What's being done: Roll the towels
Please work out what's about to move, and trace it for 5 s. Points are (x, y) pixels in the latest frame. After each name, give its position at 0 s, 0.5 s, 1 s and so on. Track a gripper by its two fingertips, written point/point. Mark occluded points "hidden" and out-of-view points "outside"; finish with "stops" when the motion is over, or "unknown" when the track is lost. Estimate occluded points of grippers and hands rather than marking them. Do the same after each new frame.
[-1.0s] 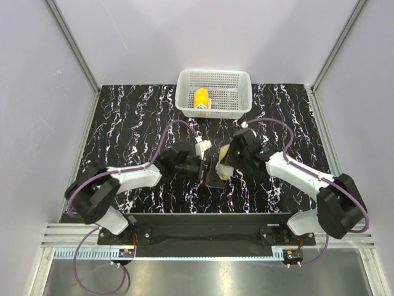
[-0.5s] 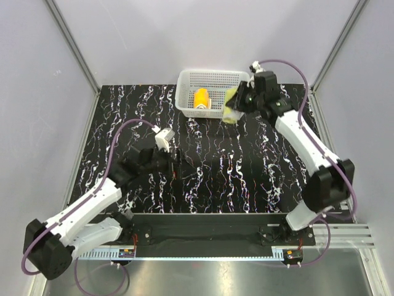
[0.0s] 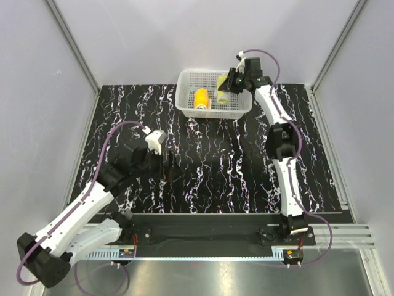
pale yellow rolled towel: (224, 89) (234, 98) (243, 102) (246, 101) stops
white plastic basket: (214, 94) (218, 94) (225, 96) stops
orange rolled towel: (201, 99) (205, 100) (210, 102) stops
robot's left gripper: (166, 168)/(183, 173) (163, 167)/(181, 171) (163, 167)/(180, 171) (163, 167)/(180, 170) (163, 167)/(180, 170) (152, 159)/(171, 160) (127, 161)/(148, 158) (116, 156)/(137, 154) (118, 147)/(138, 145) stops
robot's right gripper: (219, 89)/(223, 90) (232, 101)/(235, 102) (233, 106)/(246, 108) (236, 100)/(253, 102) (247, 81)/(266, 84) (253, 105)/(273, 110) (253, 137)/(271, 141) (256, 139)/(275, 145) (258, 138)/(278, 142) (270, 140)/(290, 144) (272, 138)/(291, 141)

